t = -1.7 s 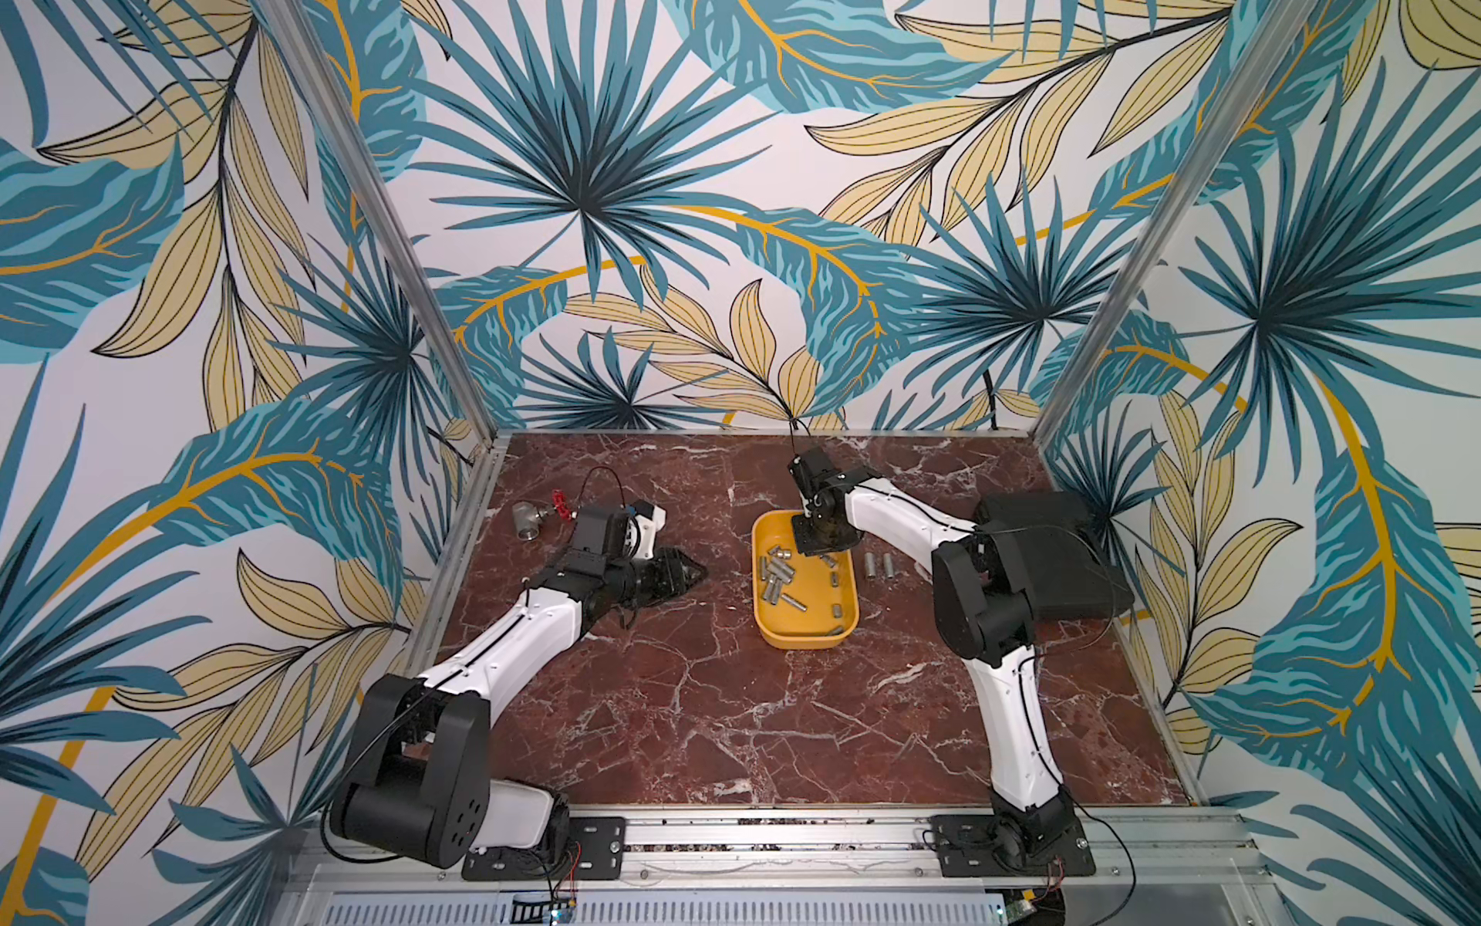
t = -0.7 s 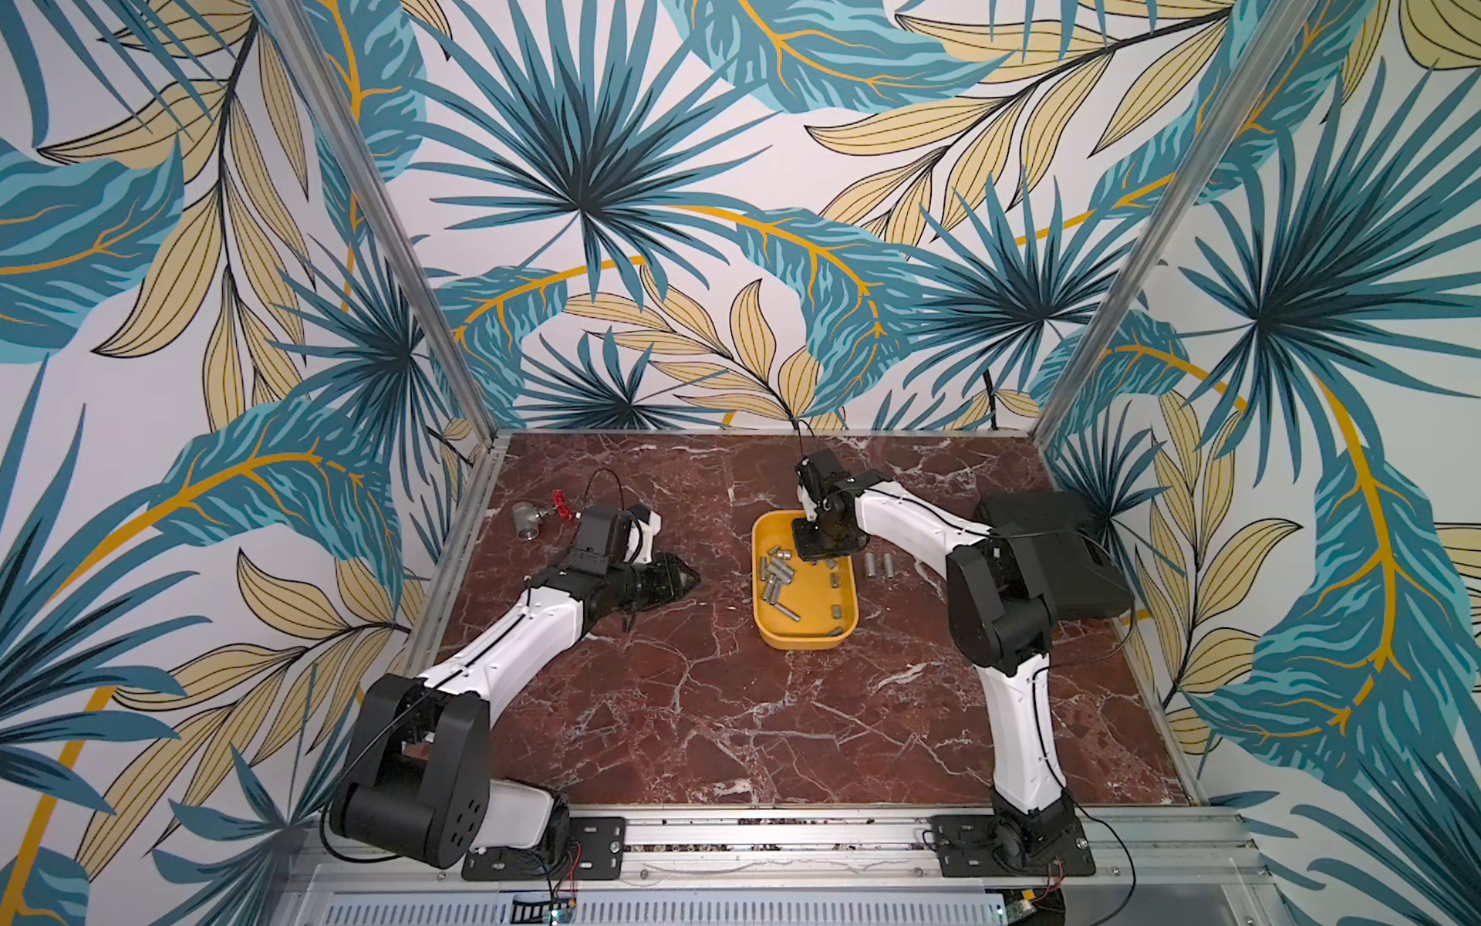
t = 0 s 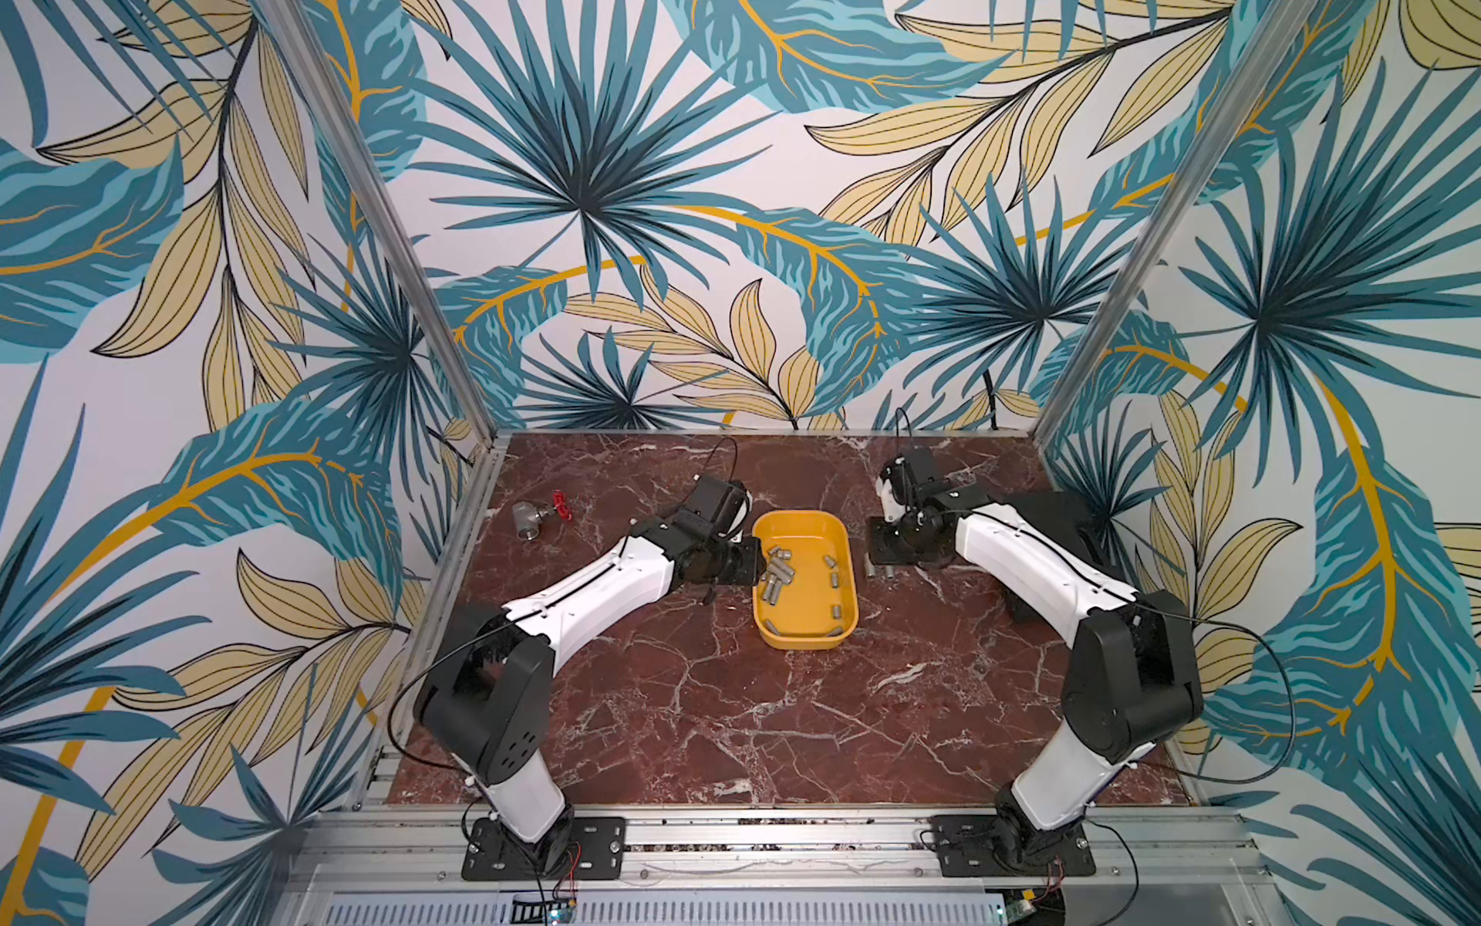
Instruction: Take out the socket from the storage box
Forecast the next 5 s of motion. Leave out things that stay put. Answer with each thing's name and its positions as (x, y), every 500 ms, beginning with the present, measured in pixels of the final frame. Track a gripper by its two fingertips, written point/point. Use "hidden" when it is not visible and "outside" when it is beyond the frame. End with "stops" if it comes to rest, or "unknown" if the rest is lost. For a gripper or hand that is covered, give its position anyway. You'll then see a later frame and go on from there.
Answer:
robot's left gripper: (747, 567)/(767, 568) (778, 583)/(798, 586) (778, 597)/(798, 600) (781, 598)/(801, 601) (780, 598)/(801, 602) (789, 584)/(808, 588) (786, 580)/(804, 584) stops
robot's right gripper: (873, 553)/(879, 553) (913, 574)/(918, 575) (908, 571)/(914, 571) (905, 569)/(915, 571) (903, 568)/(915, 570) (909, 543)/(922, 546) (914, 567)/(927, 570) (912, 582)/(925, 585) stops

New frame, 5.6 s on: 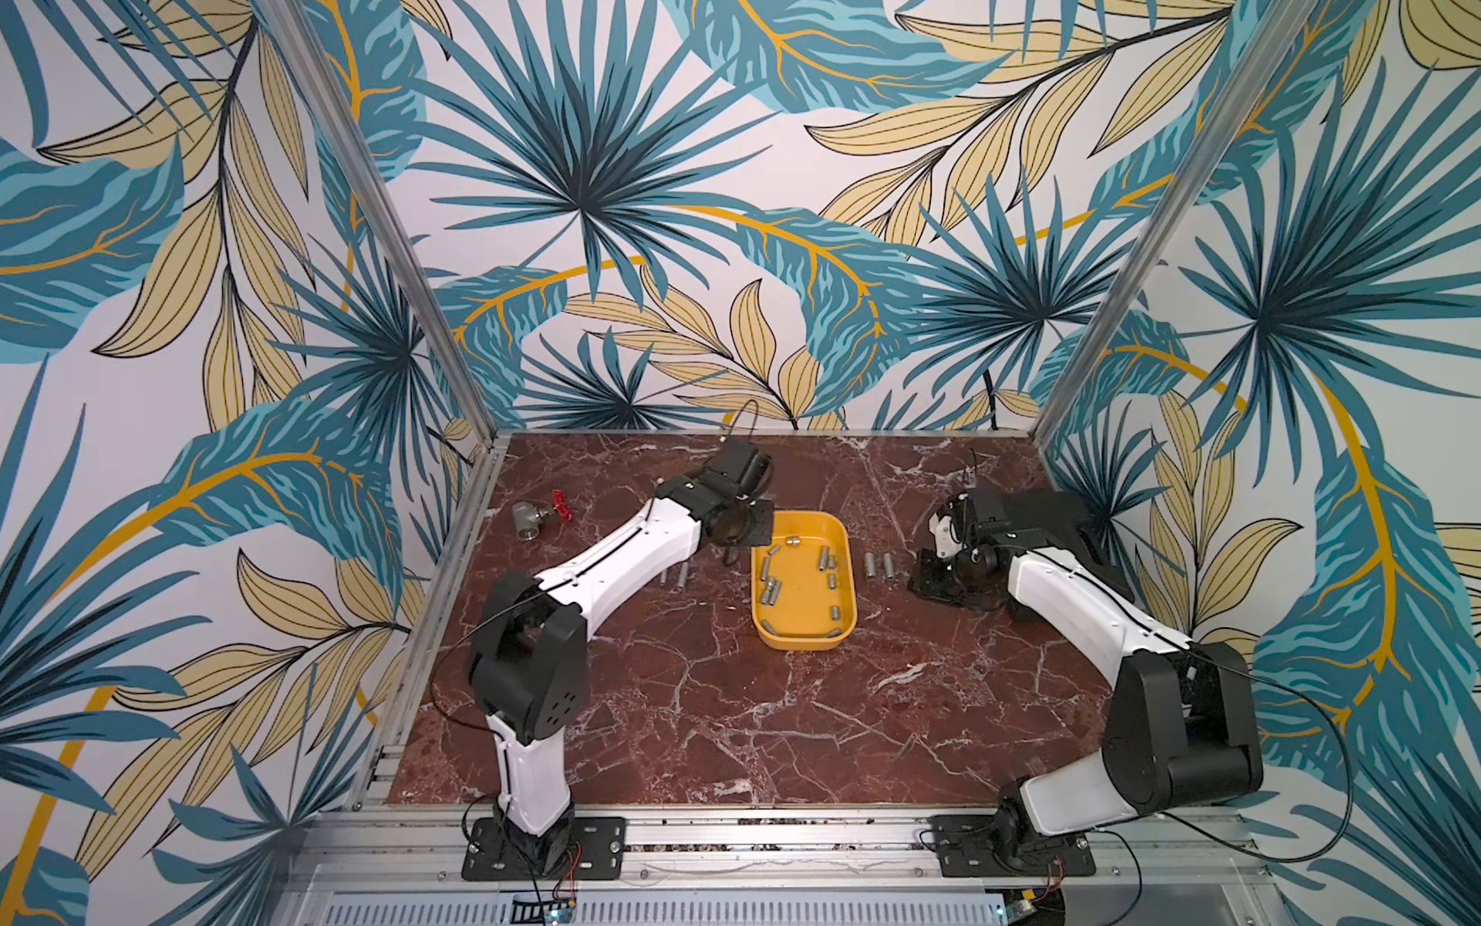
robot's left gripper: (749, 528)/(758, 528) (645, 567)/(654, 566) (644, 579)/(653, 578) (636, 579)/(651, 577) (630, 573)/(652, 570) (628, 568)/(653, 564) (664, 601)/(690, 597) (676, 610)/(701, 606) (679, 613)/(705, 610) stops
robot's right gripper: (909, 587)/(922, 590) (907, 587)/(920, 591) (907, 588)/(920, 591) (907, 589)/(920, 592) (904, 583)/(919, 586) (858, 566)/(873, 567) (797, 575)/(812, 575) (774, 585)/(787, 583) (774, 591)/(786, 589) (784, 590)/(789, 589) (785, 575)/(790, 574)

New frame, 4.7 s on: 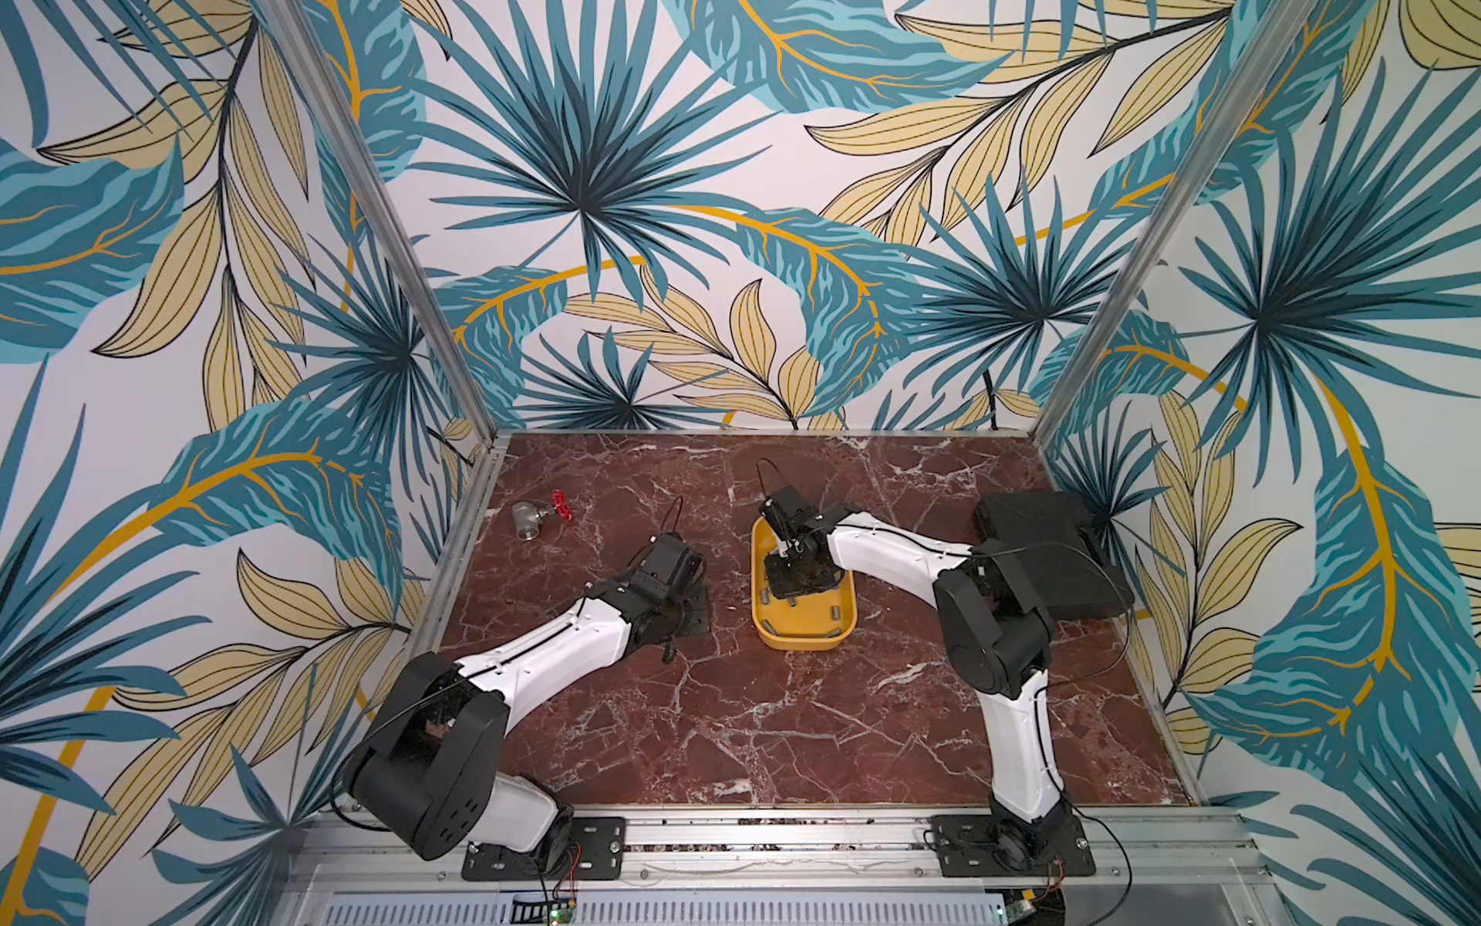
long metal socket: (773, 593) hidden hidden hidden hidden hidden hidden (886, 613) stops
robot's left gripper: (684, 615)/(710, 612) (688, 622)/(714, 620) (691, 625)/(717, 623) (690, 620)/(716, 618) (693, 613)/(719, 612) (704, 597)/(731, 596) (740, 577)/(766, 579) (768, 576)/(794, 582) stops
robot's right gripper: (785, 590)/(790, 589) (794, 568)/(799, 567) (864, 564)/(870, 564) (885, 591)/(890, 592) (882, 599)/(887, 600) (883, 605)/(888, 606) (880, 607)/(890, 608) (880, 590)/(893, 592) (891, 569)/(901, 570) (891, 582)/(901, 583) (890, 586)/(900, 587)

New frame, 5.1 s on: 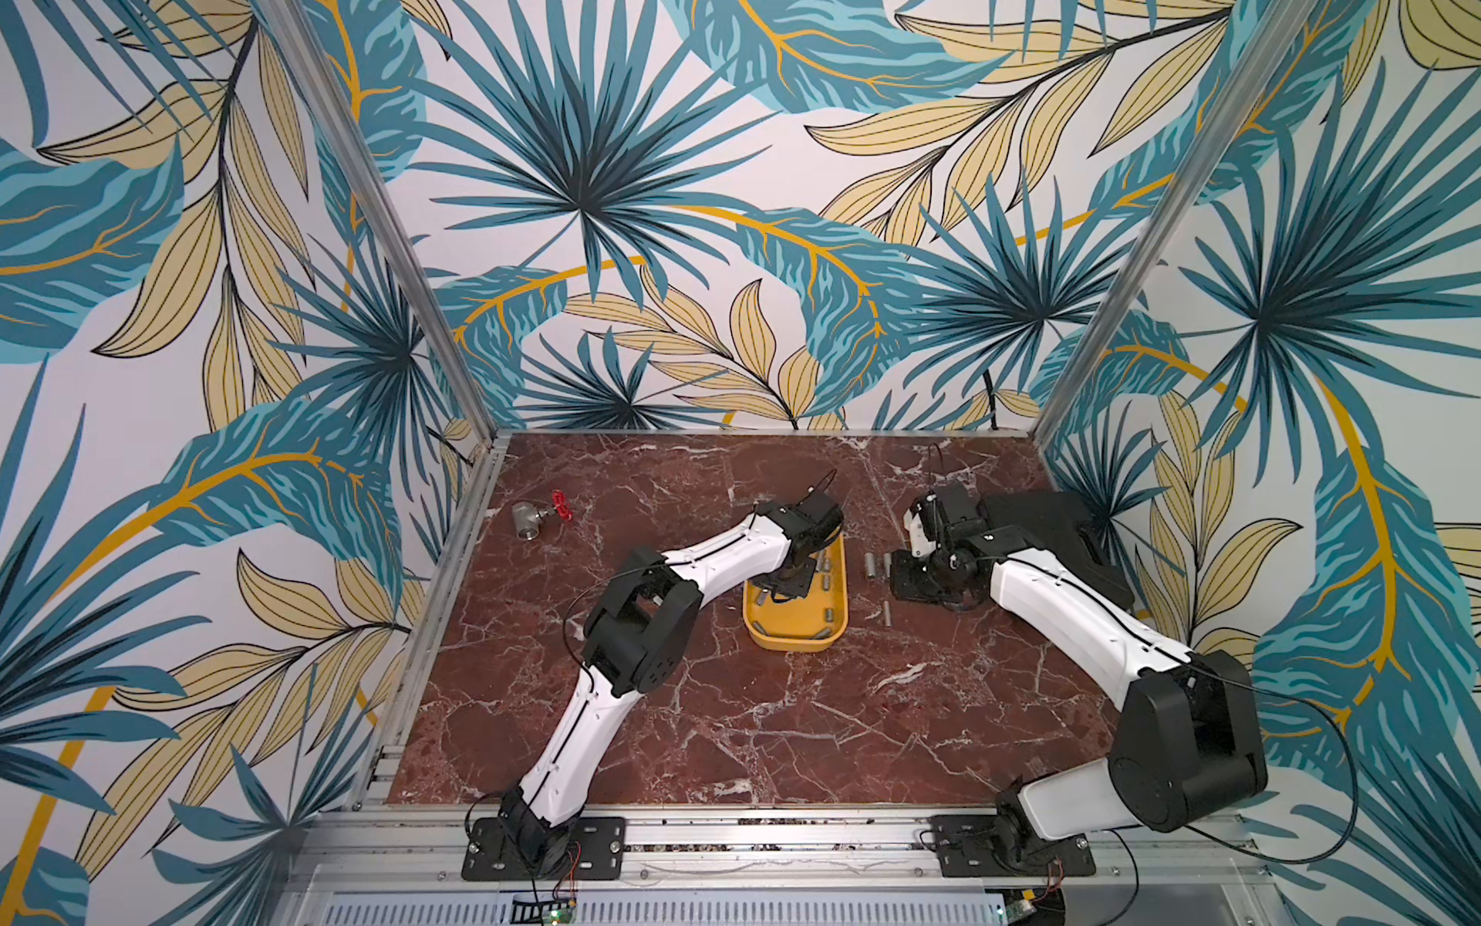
robot's left gripper: (770, 582)/(785, 587) (773, 577)/(793, 584) (770, 560)/(793, 568) (757, 560)/(784, 567) (758, 562)/(779, 566) (773, 562)/(783, 563) (778, 565)/(784, 566) (723, 530)/(729, 530) (680, 606)/(686, 605) stops

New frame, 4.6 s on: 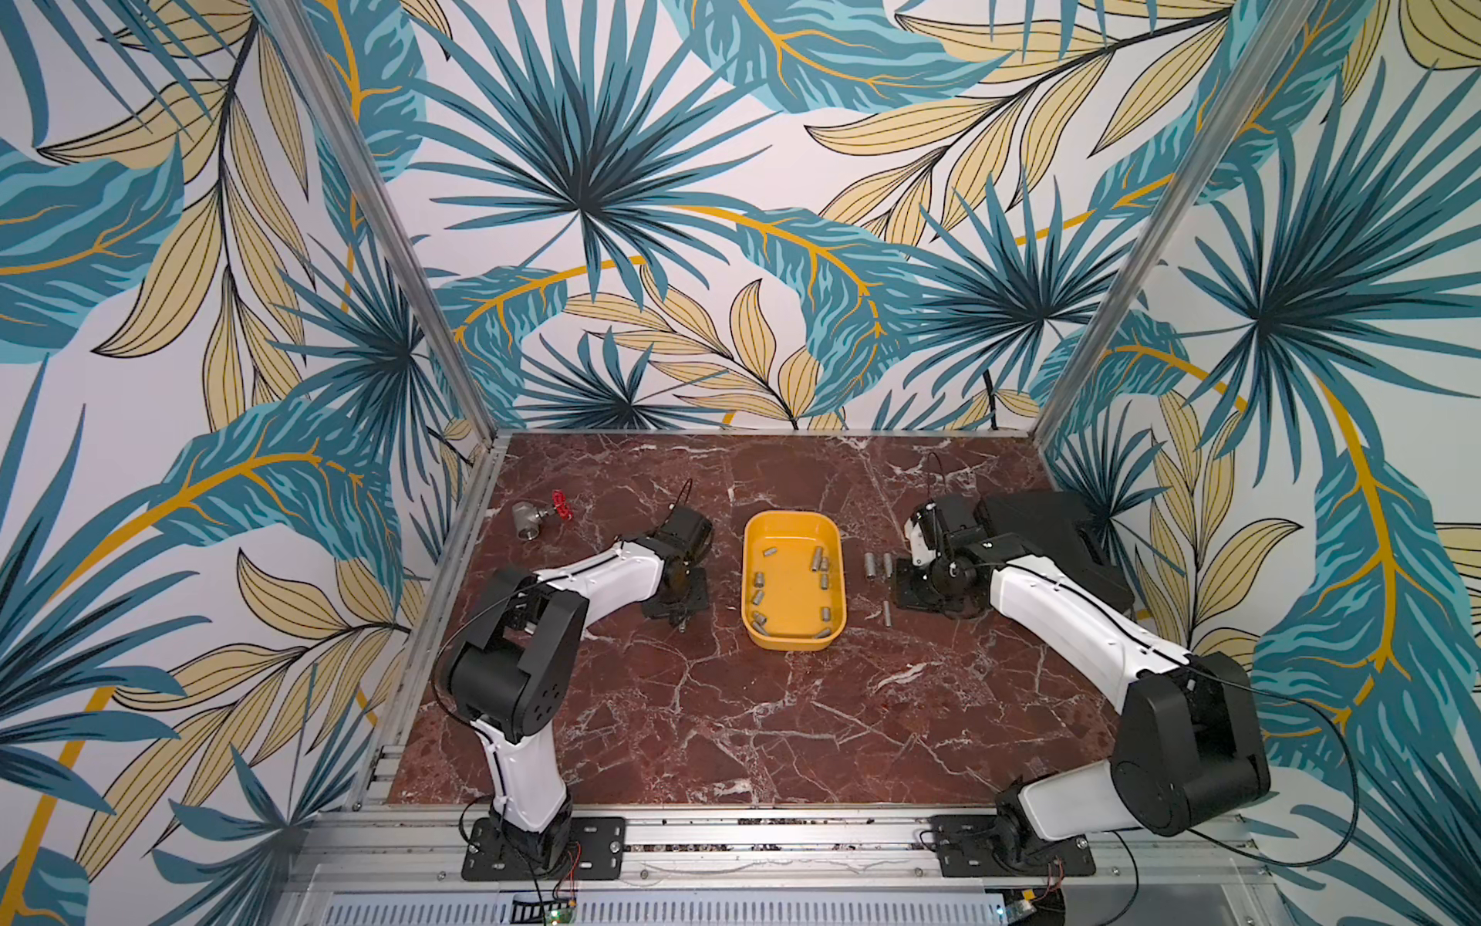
robot's right gripper: (892, 596)/(901, 597) (891, 595)/(902, 596) (850, 582)/(866, 582) (788, 579)/(805, 579) (778, 581)/(795, 581) (775, 582)/(792, 581) (765, 580)/(782, 580) (756, 585)/(774, 584) (752, 586)/(768, 585) (758, 584)/(766, 583) (846, 529)/(855, 529)

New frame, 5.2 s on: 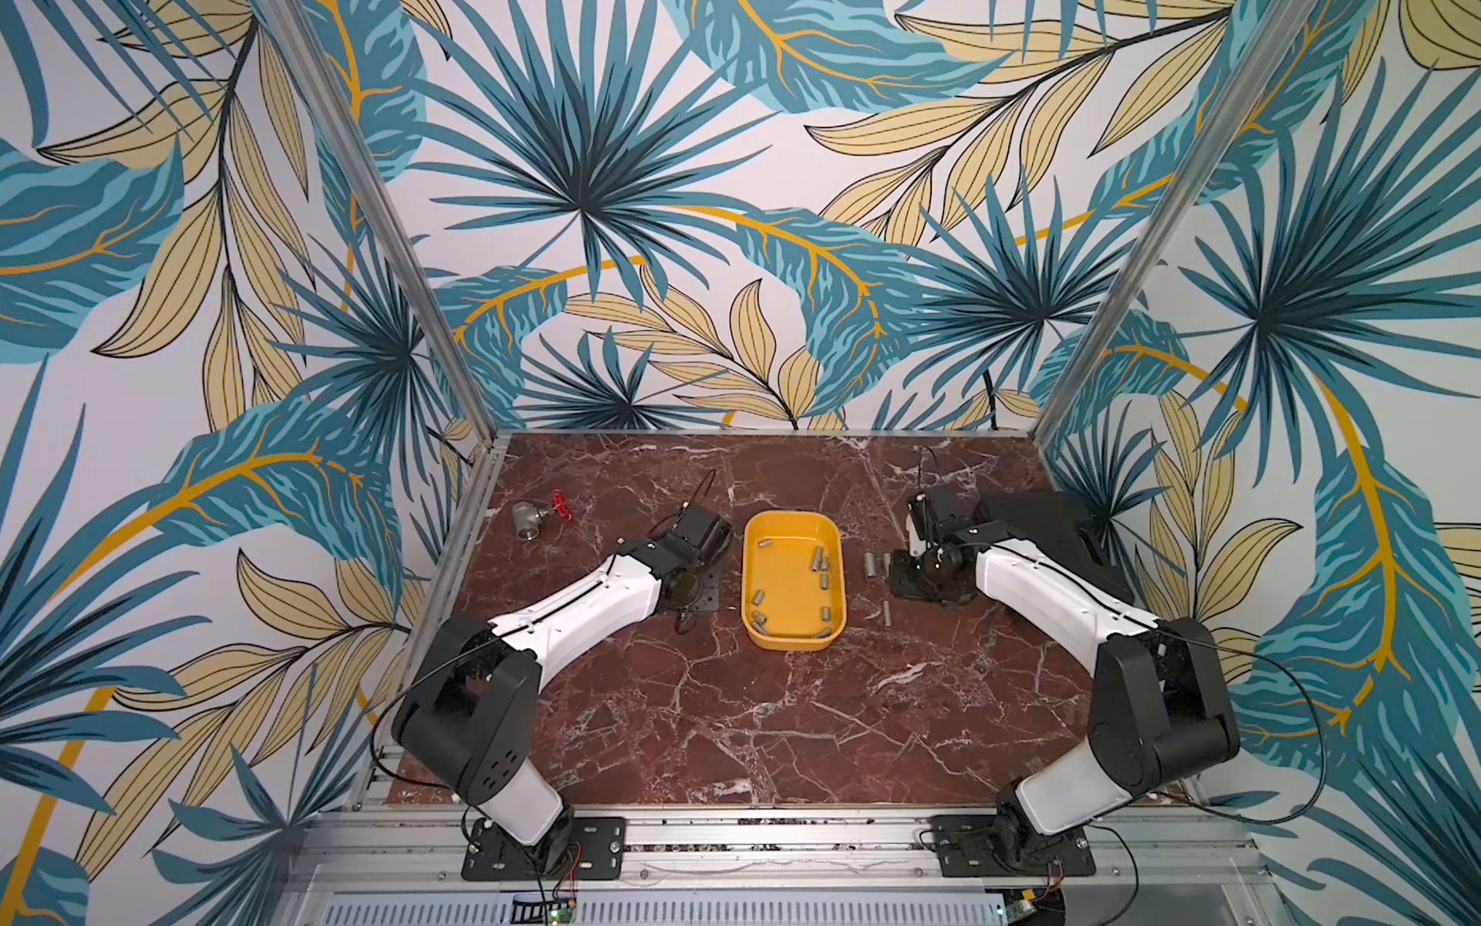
robot's left gripper: (682, 593)/(706, 594) (701, 594)/(726, 596) (710, 586)/(736, 588) (751, 557)/(777, 561) (793, 557)/(817, 562) (801, 553)/(824, 558) (804, 555)/(823, 560) (807, 555)/(819, 558) (804, 550)/(811, 553) (772, 526)/(781, 527) (678, 584)/(687, 584)
robot's right gripper: (896, 587)/(905, 588) (903, 612)/(912, 614) (900, 612)/(917, 614) (907, 580)/(928, 584) (914, 586)/(935, 590) (924, 602)/(945, 606) (915, 609)/(936, 614) (911, 602)/(931, 607) stops

